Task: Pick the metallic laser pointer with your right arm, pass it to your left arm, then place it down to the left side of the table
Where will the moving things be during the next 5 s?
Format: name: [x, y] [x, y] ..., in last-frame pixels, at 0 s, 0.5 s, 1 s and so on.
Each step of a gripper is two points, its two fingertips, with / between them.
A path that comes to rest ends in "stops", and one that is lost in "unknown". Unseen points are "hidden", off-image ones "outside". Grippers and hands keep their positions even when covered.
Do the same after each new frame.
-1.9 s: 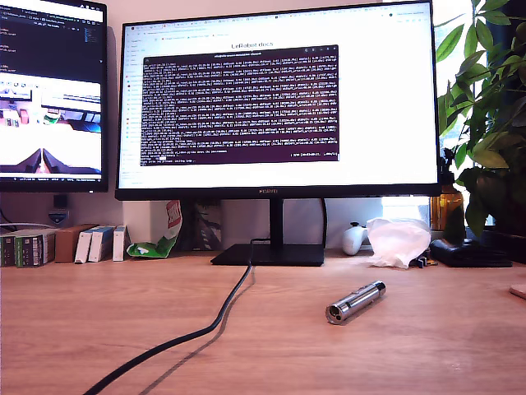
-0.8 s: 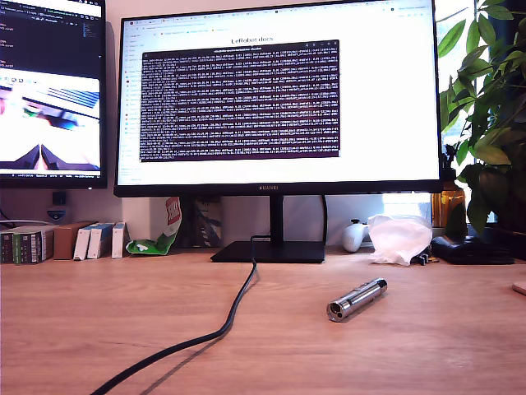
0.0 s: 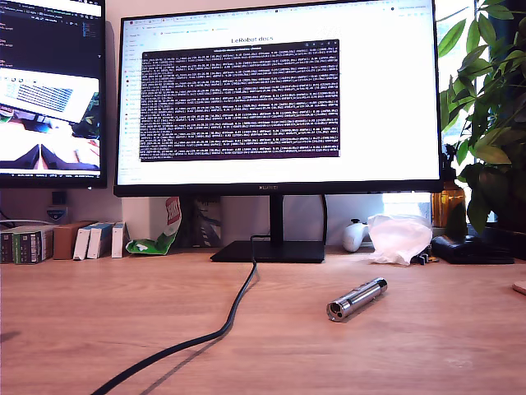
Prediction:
right gripper: outside outside outside outside [361, 230]/[381, 253] [354, 259]/[382, 285] [348, 274]/[379, 297] [337, 296]/[367, 320] [329, 294]/[351, 311] [326, 296]/[343, 311] [326, 302]/[339, 316]

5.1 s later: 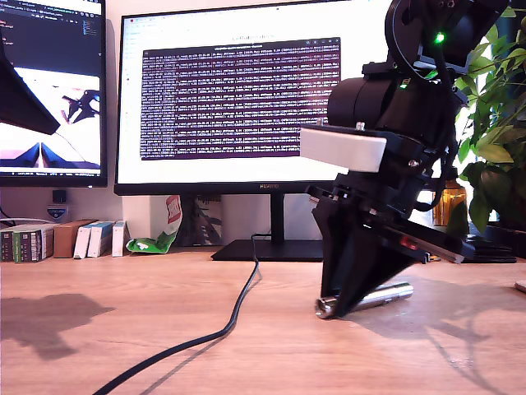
metallic laser pointer: [364, 300] [300, 249] [250, 160] [204, 62] [168, 8] [149, 21] [104, 88] [48, 180] [29, 222] [16, 249] [12, 280]
left gripper: [53, 135]/[59, 126] [76, 101]/[80, 92] [109, 63]/[117, 57] [145, 25]/[158, 21] [167, 10]/[178, 8] [169, 32]/[167, 28] [137, 132]/[139, 125] [59, 227]/[64, 220] [11, 278]/[17, 272] outside outside
right gripper: [325, 303]/[339, 317] [262, 239]/[269, 248] outside outside outside outside outside [239, 71]/[243, 75] [304, 99]/[309, 103] [298, 95]/[302, 99] [296, 94]/[301, 98]

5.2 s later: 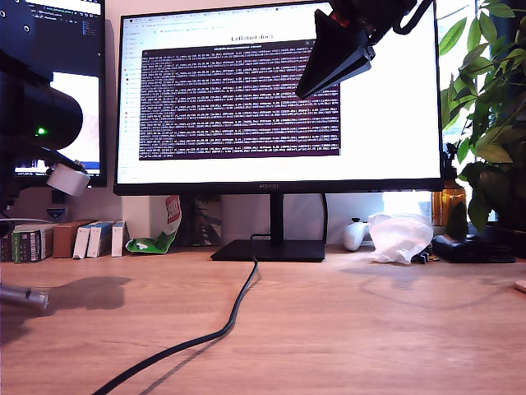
metallic laser pointer: [13, 295] [18, 300] [23, 305] stops
left gripper: outside outside [69, 75]/[74, 70] [55, 57]/[60, 52] [37, 33]/[40, 27] outside outside outside outside outside outside
right gripper: [297, 95]/[302, 99] [354, 82]/[358, 86] [410, 69]/[414, 73] outside outside outside outside outside outside outside outside

